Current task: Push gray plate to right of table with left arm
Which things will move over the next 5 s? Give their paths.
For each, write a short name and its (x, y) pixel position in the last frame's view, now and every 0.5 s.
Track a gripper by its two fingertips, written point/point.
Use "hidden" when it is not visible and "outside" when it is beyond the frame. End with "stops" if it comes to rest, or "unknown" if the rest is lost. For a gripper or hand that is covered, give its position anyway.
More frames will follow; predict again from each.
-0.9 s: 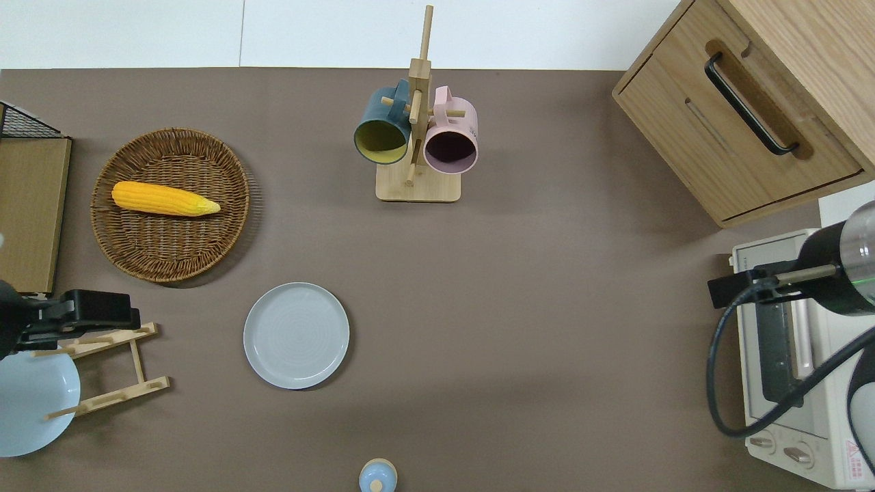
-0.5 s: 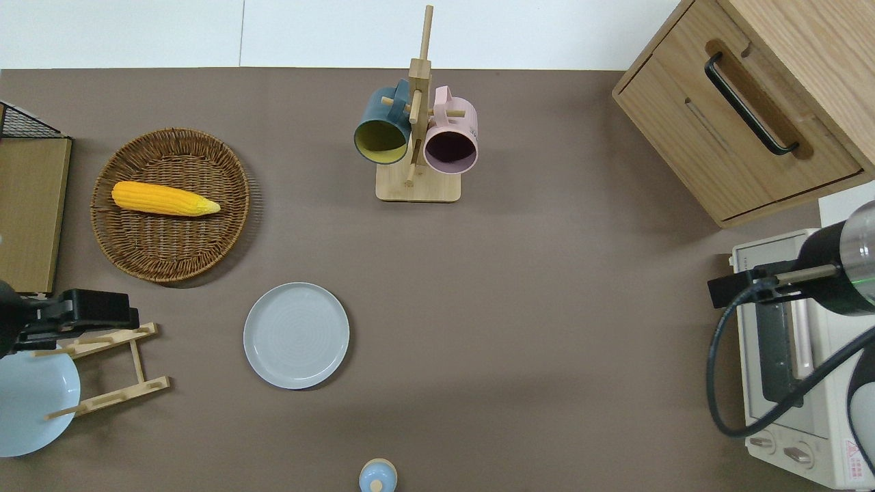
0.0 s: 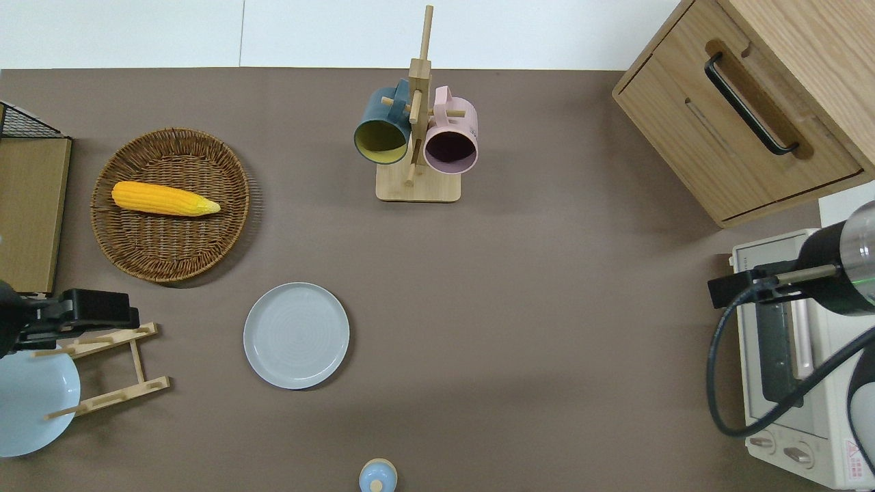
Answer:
left gripper: (138, 313)/(138, 325) (136, 312)/(136, 324) (130, 312)/(130, 325) (133, 311)/(133, 323) (139, 310)/(139, 321) (166, 307)/(166, 319) (200, 311)/(200, 324) (233, 319)/(233, 332) (254, 327)/(253, 339) stops

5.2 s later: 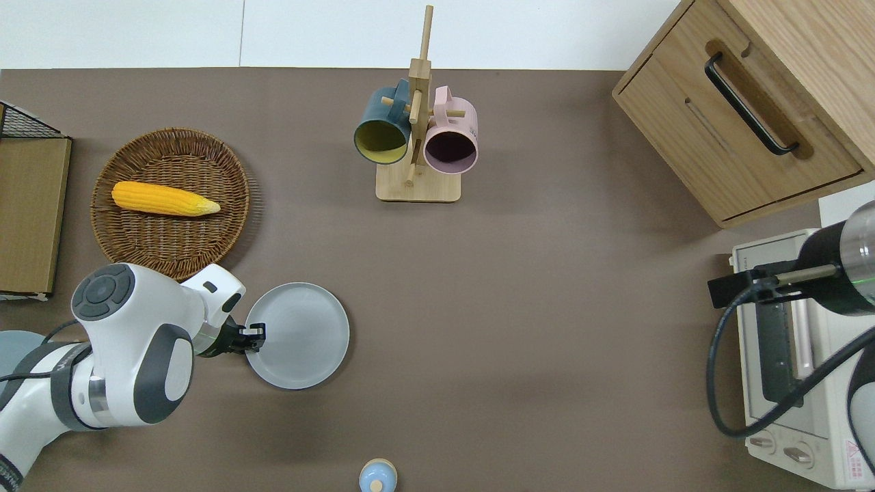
gray plate: (297, 335) (301, 335) (334, 335) (381, 339) (455, 348) (472, 346) (488, 344) (503, 342) stops
left gripper: (262, 332)/(258, 347) (264, 331)/(258, 346) (297, 331)/(291, 346) (347, 337)/(343, 352) (427, 350)/(428, 361) (443, 347)/(445, 358) (459, 344)/(461, 355) (473, 341)/(475, 352) (399, 320)/(399, 331) (320, 304)/(320, 315) (225, 302)/(225, 316)

